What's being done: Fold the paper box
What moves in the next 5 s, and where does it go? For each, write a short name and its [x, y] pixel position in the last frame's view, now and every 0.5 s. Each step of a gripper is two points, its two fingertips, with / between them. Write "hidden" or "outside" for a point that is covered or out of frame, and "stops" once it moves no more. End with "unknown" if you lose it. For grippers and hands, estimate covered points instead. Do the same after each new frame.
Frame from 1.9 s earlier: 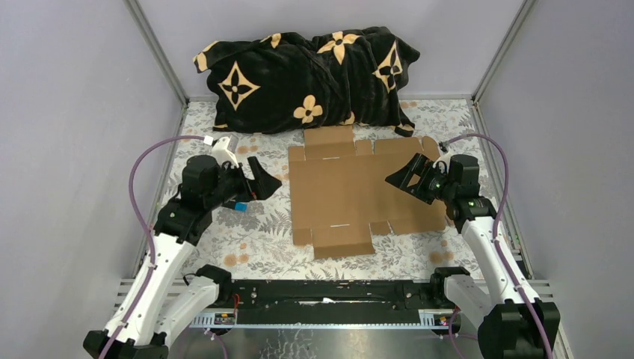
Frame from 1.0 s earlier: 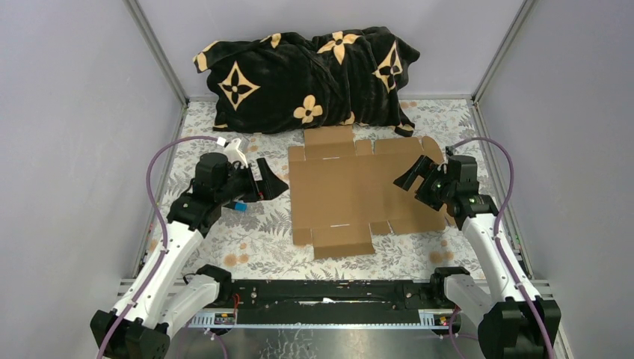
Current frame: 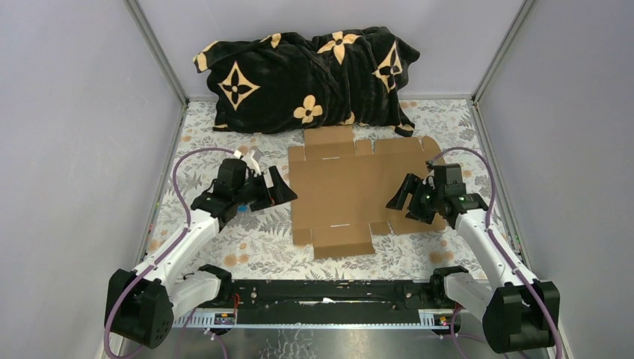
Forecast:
robot's left gripper: [277, 201]/[297, 196] [282, 193]/[295, 188] [285, 184]/[297, 179] [284, 182]/[299, 176] stops
robot's right gripper: [387, 206]/[405, 215] [366, 208]/[382, 210] [371, 215]/[389, 221] [385, 222]/[402, 238] [397, 224]/[413, 245] [404, 228]/[416, 251] [406, 223]/[416, 247] [407, 219]/[415, 241] [408, 215]/[412, 233] [412, 219]/[416, 234] [413, 217]/[418, 231]

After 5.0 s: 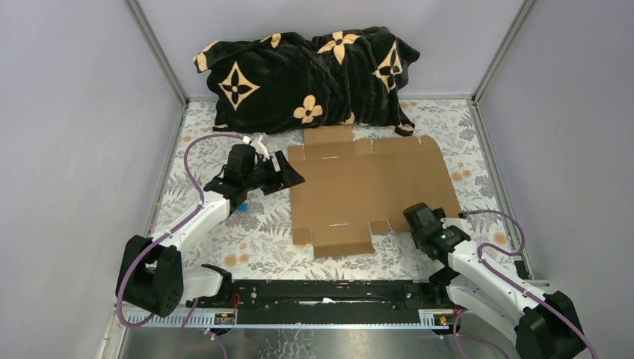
brown cardboard box blank: [365, 189] [365, 189] [365, 189] [365, 188] [365, 186] [364, 184] [366, 183] [372, 183] [376, 182] [362, 186] [344, 184]
robot's left gripper: [289, 184]/[304, 178] [289, 184]/[304, 179] [289, 185]/[305, 180] [290, 186]/[305, 181] [290, 187]/[305, 181] [289, 187]/[305, 182] [289, 187]/[305, 181] [287, 176]/[304, 171] [281, 142]/[299, 136] [280, 136]/[298, 128] [262, 135]/[280, 126]
robot's right gripper: [413, 217]/[418, 231] [412, 218]/[417, 235] [411, 217]/[414, 234] [418, 224]/[420, 231] [420, 215]/[421, 218] [416, 211]/[418, 216] [415, 209]/[415, 209] [432, 187]/[432, 187] [436, 172]/[436, 172] [441, 169]/[441, 169] [401, 147]/[401, 147]

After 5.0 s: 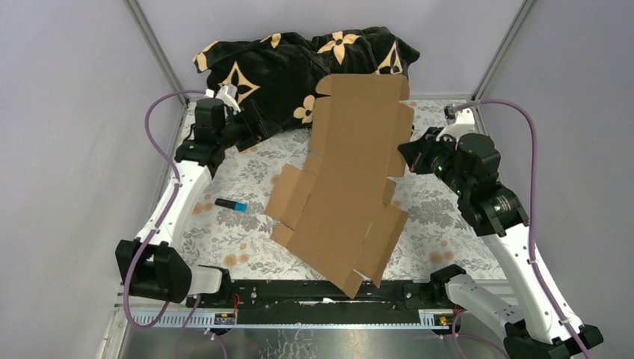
brown cardboard box blank: [343, 183] [328, 169] [337, 163] [332, 162] [331, 165] [331, 167] [331, 167] [331, 167] [331, 167] [330, 171] [330, 175]
robot's left gripper: [261, 136]/[279, 127] [259, 142]/[276, 132] [262, 151]/[279, 141] [263, 156]/[279, 146] [259, 149]/[271, 142] [266, 158]/[266, 158] [267, 165]/[272, 162] [269, 162]/[275, 158] [276, 164]/[283, 160] stops
robot's right gripper: [401, 145]/[401, 145] [381, 130]/[381, 130] [385, 119]/[385, 119] [370, 125]/[384, 126] [381, 119]/[399, 122] [388, 144]/[396, 146] [378, 153]/[391, 155] [376, 153]/[388, 156] [375, 155]/[387, 158] [375, 158]/[385, 160] [376, 166]/[379, 167]

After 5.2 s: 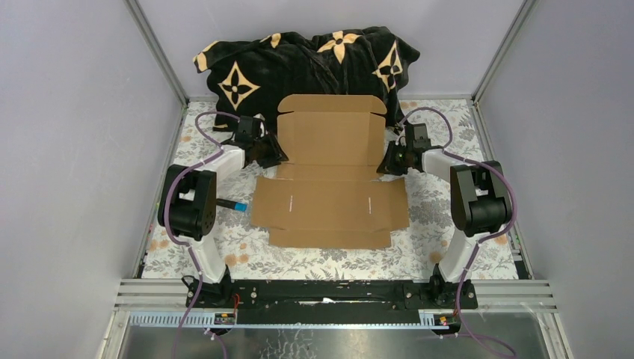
brown cardboard box blank: [330, 177] [330, 184] [328, 197] [330, 205] [332, 208] [333, 208] [333, 208] [332, 210] [331, 212] stops
robot's left gripper: [280, 161]/[286, 157] [313, 146]/[320, 144] [339, 158]/[347, 156] [338, 164]/[345, 162] [335, 163]/[344, 161] [308, 146]/[318, 143] [284, 176]/[284, 176] [270, 183]/[270, 183] [268, 195]/[268, 195] [276, 197]/[276, 197] [297, 189]/[297, 189]
robot's right gripper: [378, 171]/[380, 171] [380, 178]/[382, 179] [375, 188]/[378, 188] [380, 192]/[382, 192] [376, 187]/[379, 187] [376, 185]/[379, 185] [369, 187]/[371, 187] [367, 187]/[370, 187] [365, 187]/[368, 187] stops

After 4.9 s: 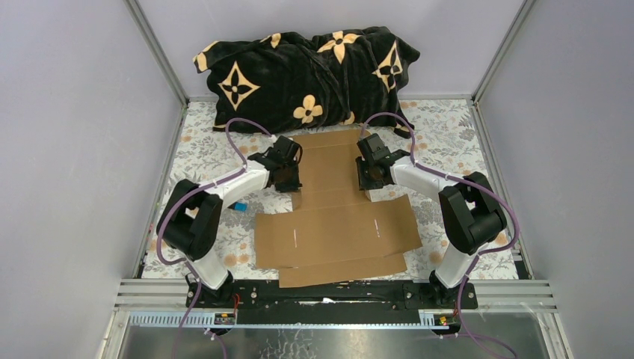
brown cardboard box blank: [335, 214] [335, 214] [334, 213] [333, 209] [333, 205] stops
robot's left gripper: [296, 189]/[296, 189] [304, 195]/[304, 195] [309, 196]/[309, 196] [311, 190]/[311, 190] [312, 187]/[312, 187] [313, 182]/[313, 182] [316, 179]/[316, 179] [312, 164]/[329, 164] [287, 176]/[312, 171] [245, 172]/[264, 156] [225, 173]/[239, 153]
robot's right gripper: [361, 188]/[367, 187] [358, 191]/[365, 190] [355, 194]/[362, 193] [348, 190]/[362, 189] [347, 188]/[361, 187] [349, 189]/[360, 187] [331, 193]/[342, 190] [328, 191]/[343, 188] [330, 207]/[345, 201] [299, 256]/[313, 240] [275, 272]/[287, 256]

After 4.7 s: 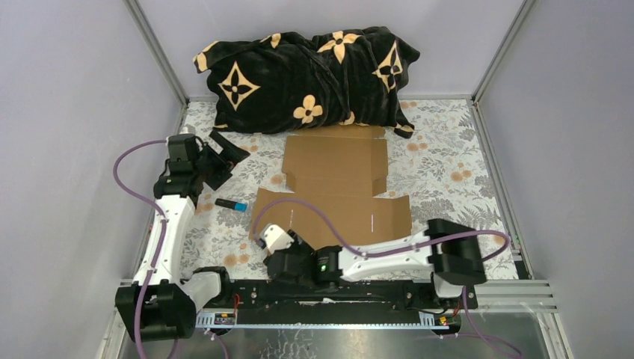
brown cardboard box blank: [332, 201] [332, 201] [332, 201] [334, 198] [333, 187] [325, 181] [321, 168] [318, 170] [322, 169] [328, 169] [335, 169]
robot's left gripper: [232, 171]/[247, 152] [225, 174]/[239, 154] [221, 176]/[236, 156] [220, 175]/[236, 156] [221, 176]/[236, 157] [221, 175]/[236, 157] [218, 176]/[233, 158] [216, 177]/[232, 160] [232, 199]/[247, 182] [270, 195]/[290, 182] [281, 196]/[301, 183]
robot's right gripper: [283, 263]/[296, 248] [268, 271]/[280, 256] [271, 264]/[279, 254] [281, 251]/[281, 251] [281, 212]/[281, 212] [284, 194]/[284, 194] [270, 169]/[270, 169] [271, 143]/[271, 143] [274, 135]/[274, 135] [281, 131]/[281, 131] [280, 135]/[297, 138]

